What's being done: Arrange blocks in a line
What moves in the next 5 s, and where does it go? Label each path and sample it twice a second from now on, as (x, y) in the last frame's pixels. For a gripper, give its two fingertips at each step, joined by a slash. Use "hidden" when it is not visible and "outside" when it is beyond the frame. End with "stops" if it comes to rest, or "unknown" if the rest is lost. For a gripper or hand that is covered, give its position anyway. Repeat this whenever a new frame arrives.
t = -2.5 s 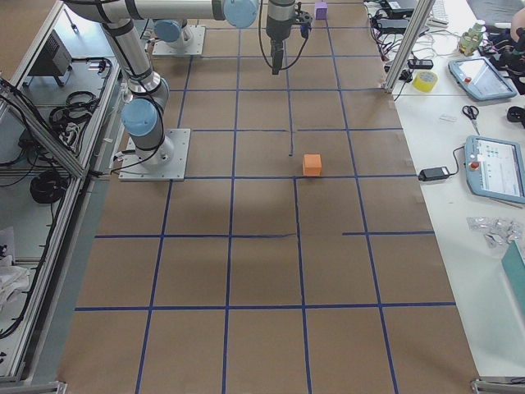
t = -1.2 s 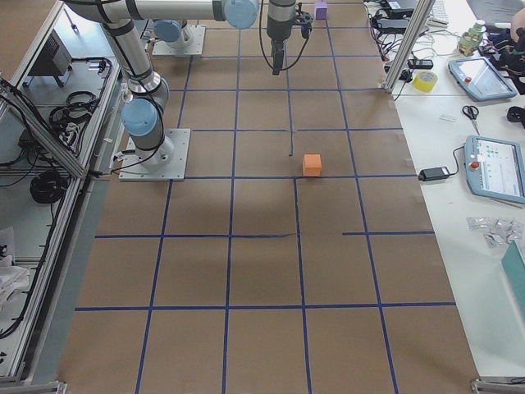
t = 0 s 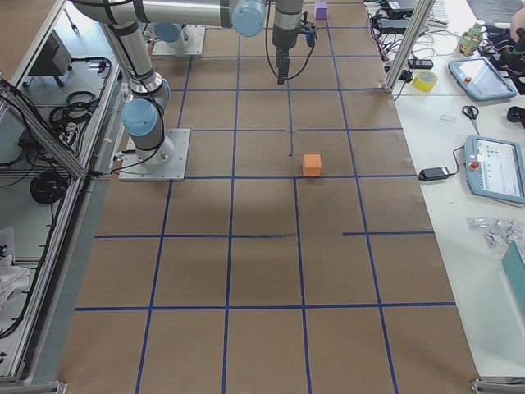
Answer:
orange block: (312, 165) (312, 165) (311, 165) (311, 165) (311, 166) (311, 165) (311, 165) (311, 165) (310, 165) (310, 164) (310, 152)
robot's right gripper: (280, 71)/(282, 87) (300, 100)/(301, 117) (313, 128)/(316, 146) (319, 151)/(323, 170) (319, 158)/(321, 176) (318, 157)/(321, 175) (320, 153)/(324, 171) (316, 153)/(319, 171) (313, 158)/(316, 176) (311, 163)/(313, 176) (312, 149)/(313, 161)

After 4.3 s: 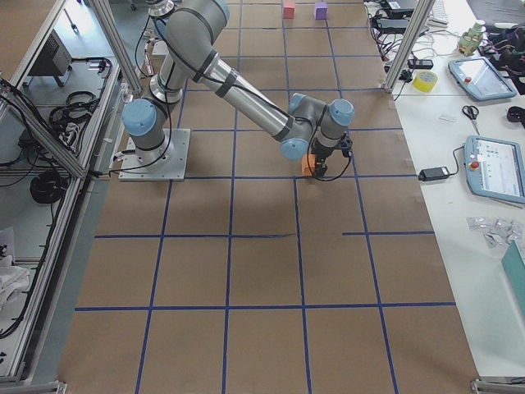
orange block: (310, 165) (310, 164) (311, 134) (311, 102) (312, 78) (310, 75) stops
robot's right gripper: (312, 160)/(314, 177) (311, 159)/(313, 171) (312, 127)/(312, 138) (313, 93)/(312, 103) (314, 78)/(314, 87) (312, 71)/(313, 80) (310, 73)/(311, 82) (309, 73)/(310, 84) (313, 62)/(314, 76) (323, 58)/(323, 73) (311, 63)/(312, 79)

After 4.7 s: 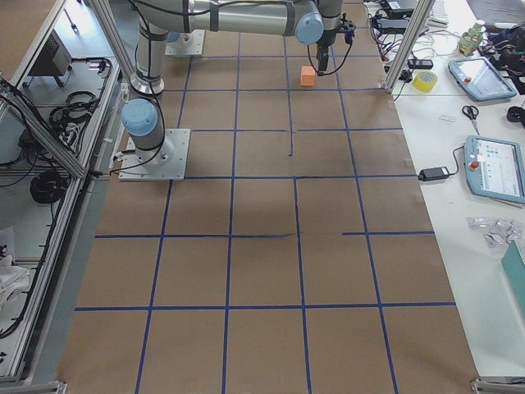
orange block: (308, 76) (308, 76) (308, 76) (308, 76) (308, 76) (308, 76) (308, 76) (308, 76) (308, 74) (311, 70) (314, 66)
robot's left gripper: outside outside outside outside outside outside (291, 6)/(292, 13) (303, 39)/(303, 47) (306, 57)/(307, 67) (305, 70)/(306, 79) (309, 74)/(310, 80)
robot's right gripper: (320, 60)/(321, 75) (303, 64)/(305, 80) (292, 62)/(294, 77) (281, 51)/(283, 67) (280, 51)/(282, 68) (280, 52)/(282, 69) (276, 58)/(278, 74) stops

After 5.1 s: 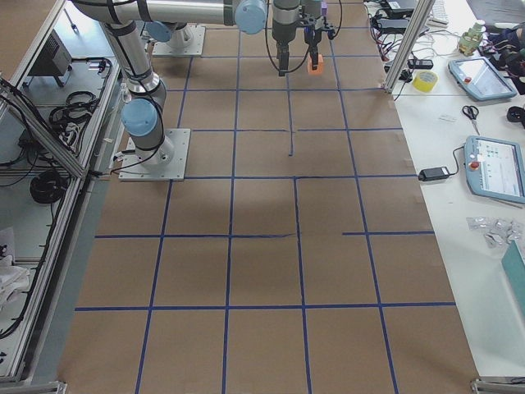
orange block: (315, 65) (312, 38) (309, 10) stops
robot's left gripper: (311, 69)/(313, 75) (315, 37)/(317, 43) (308, 10)/(309, 15) outside/(304, 4) (302, 2)/(301, 6) (300, 5)/(299, 9) (300, 11)/(299, 15) (300, 11)/(300, 17) outside/(306, 4) outside outside/(302, 0)

